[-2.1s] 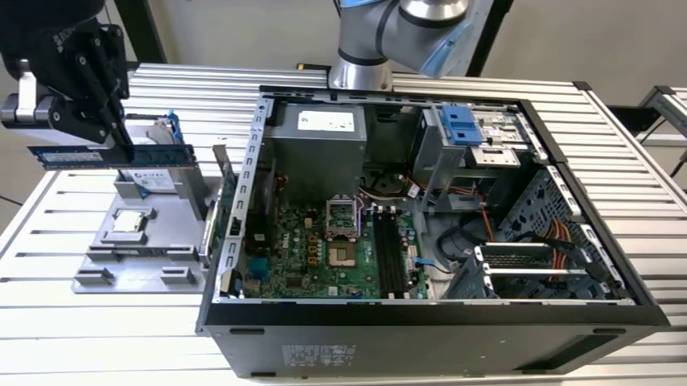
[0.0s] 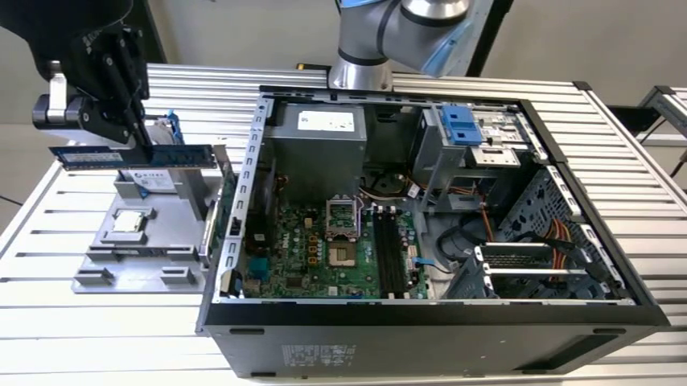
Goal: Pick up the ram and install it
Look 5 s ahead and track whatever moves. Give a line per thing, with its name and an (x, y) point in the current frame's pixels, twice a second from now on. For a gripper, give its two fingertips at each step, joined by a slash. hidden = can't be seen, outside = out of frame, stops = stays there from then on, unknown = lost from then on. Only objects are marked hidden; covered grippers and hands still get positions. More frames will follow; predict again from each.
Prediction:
RAM stick: (134, 157) (142, 157) (149, 157) (156, 157) (163, 157) (170, 157) (177, 157) (184, 157) (193, 158) (202, 158) (210, 158)
gripper: (143, 156)/(143, 156) (150, 156)/(150, 156) (158, 156)/(158, 156) (165, 157)/(165, 157) (172, 157)/(172, 157) (179, 157)/(179, 157) (186, 157)/(186, 157) (193, 157)/(193, 157) (204, 157)/(204, 157) (211, 157)/(211, 157) (219, 158)/(219, 158)

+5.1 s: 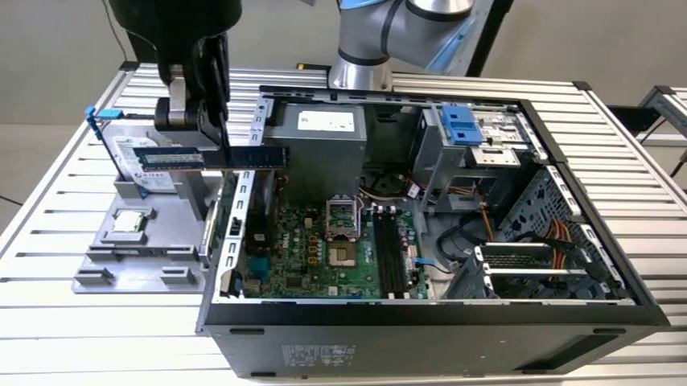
RAM stick: (211, 158) (220, 158) (228, 158) (235, 158) (241, 158) (244, 158) (248, 158) (251, 158) (255, 158) (261, 158) (268, 158)
gripper: (221, 158)/(221, 158) (228, 158)/(228, 158) (237, 158)/(237, 158) (244, 158)/(244, 158) (250, 158)/(250, 158) (255, 157)/(255, 157) (259, 157)/(259, 157) (259, 157)/(259, 157) (262, 158)/(262, 158) (266, 159)/(266, 159) (274, 160)/(274, 160)

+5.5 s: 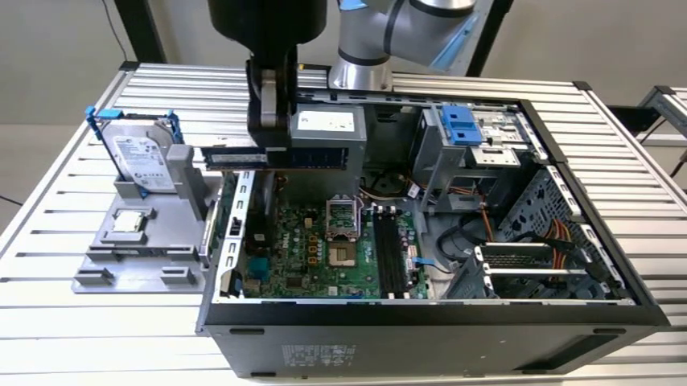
RAM stick: (275, 158) (282, 155) (285, 153) (286, 153) (291, 151) (297, 149) (305, 148) (312, 147) (319, 146) (325, 146) (331, 145)
gripper: (281, 158)/(281, 158) (288, 154)/(288, 154) (291, 154)/(291, 154) (292, 154)/(292, 154) (296, 151)/(296, 151) (303, 150)/(303, 150) (310, 148)/(310, 148) (317, 147)/(317, 147) (324, 147)/(324, 147) (330, 146)/(330, 146) (336, 146)/(336, 146)

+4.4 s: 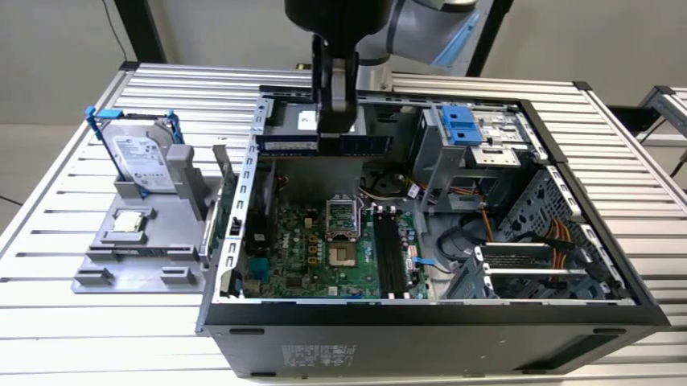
RAM stick: (324, 146) (330, 145) (336, 145) (342, 144) (347, 143) (353, 143) (359, 143) (364, 143) (370, 143) (377, 142) (384, 142)
gripper: (329, 146)/(329, 146) (335, 146)/(335, 146) (341, 145)/(341, 145) (347, 145)/(347, 145) (353, 145)/(353, 145) (358, 144)/(358, 144) (364, 144)/(364, 144) (368, 144)/(368, 144) (374, 143)/(374, 143) (379, 143)/(379, 143) (387, 143)/(387, 143)

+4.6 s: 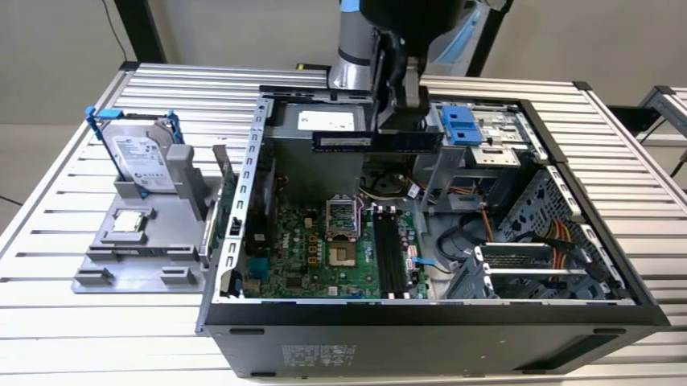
RAM stick: (378, 142) (385, 142) (392, 142) (396, 142) (399, 140) (402, 140) (404, 140) (409, 140) (414, 140) (419, 140) (424, 140)
gripper: (381, 143)/(381, 143) (389, 143)/(389, 143) (395, 142)/(395, 142) (399, 142)/(399, 142) (402, 142)/(402, 142) (403, 142)/(403, 142) (406, 142)/(406, 142) (411, 141)/(411, 141) (416, 141)/(416, 141) (421, 141)/(421, 141) (426, 141)/(426, 141)

